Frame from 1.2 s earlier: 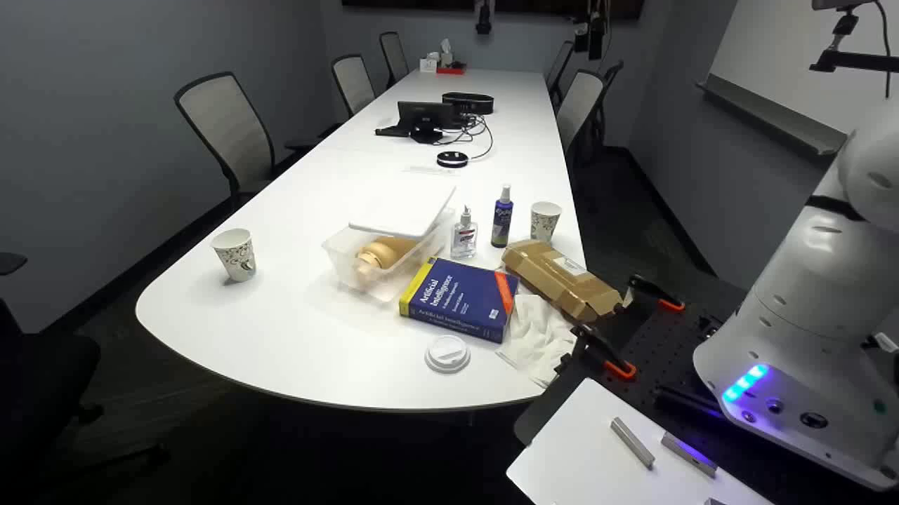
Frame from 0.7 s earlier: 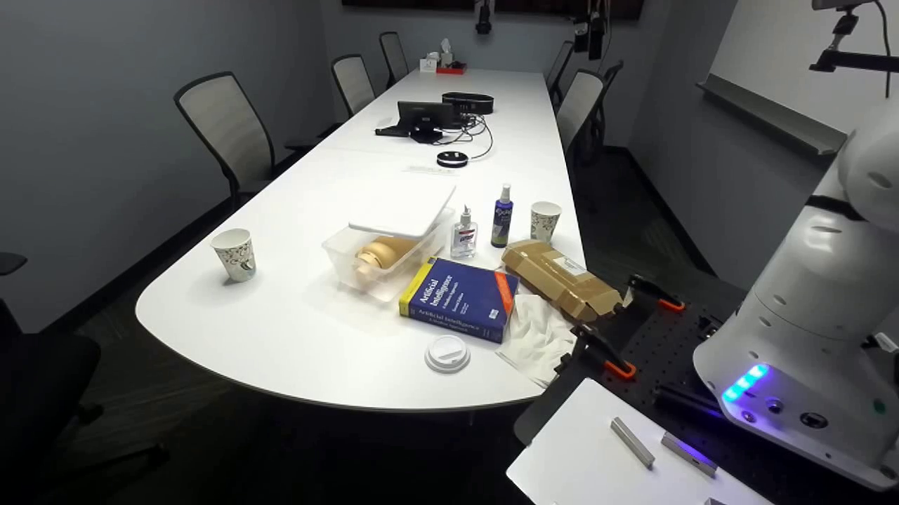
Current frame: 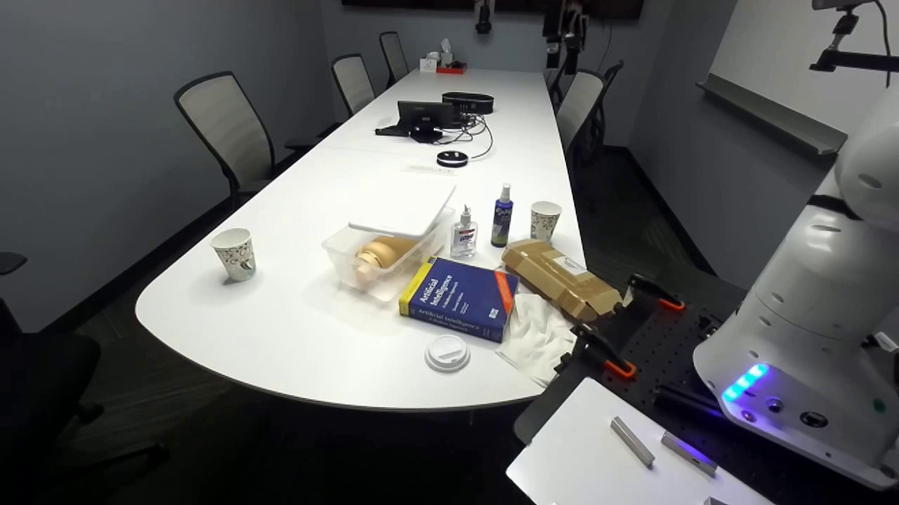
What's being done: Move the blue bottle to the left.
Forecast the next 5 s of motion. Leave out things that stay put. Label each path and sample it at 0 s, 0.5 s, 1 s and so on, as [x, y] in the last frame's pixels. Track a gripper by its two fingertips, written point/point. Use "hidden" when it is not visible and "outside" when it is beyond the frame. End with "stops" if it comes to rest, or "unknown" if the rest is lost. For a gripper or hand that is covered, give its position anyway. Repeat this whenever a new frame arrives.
blue spray bottle: [501, 219] [501, 219] [501, 219] [501, 219] [501, 219] [501, 219] [501, 219] [501, 219] [500, 209] [496, 180] [485, 159]
gripper: [567, 76]/[552, 70] [534, 111]/[511, 110] [520, 147]/[492, 147] [522, 167]/[494, 166] [520, 182]/[492, 182] [520, 189]/[492, 189] [517, 197]/[495, 197] [511, 200]/[501, 200] [509, 195]/[500, 196] [504, 159]/[494, 160] [494, 128]/[483, 130]

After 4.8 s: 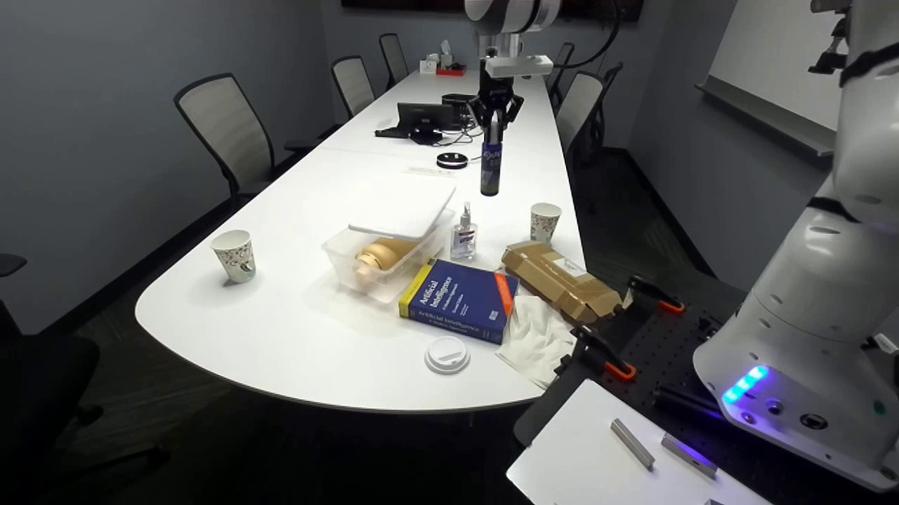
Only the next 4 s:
blue spray bottle: [492, 159] [475, 159] [450, 197] [423, 246] [396, 295] [390, 304] [385, 313] stops
gripper: [498, 139]/[488, 141] [483, 127]/[472, 129] [455, 174]/[445, 179] [427, 224]/[419, 231] [401, 263]/[394, 271] [395, 285]/[390, 294] [388, 275]/[377, 293] [386, 250]/[364, 271] [405, 187]/[374, 193]

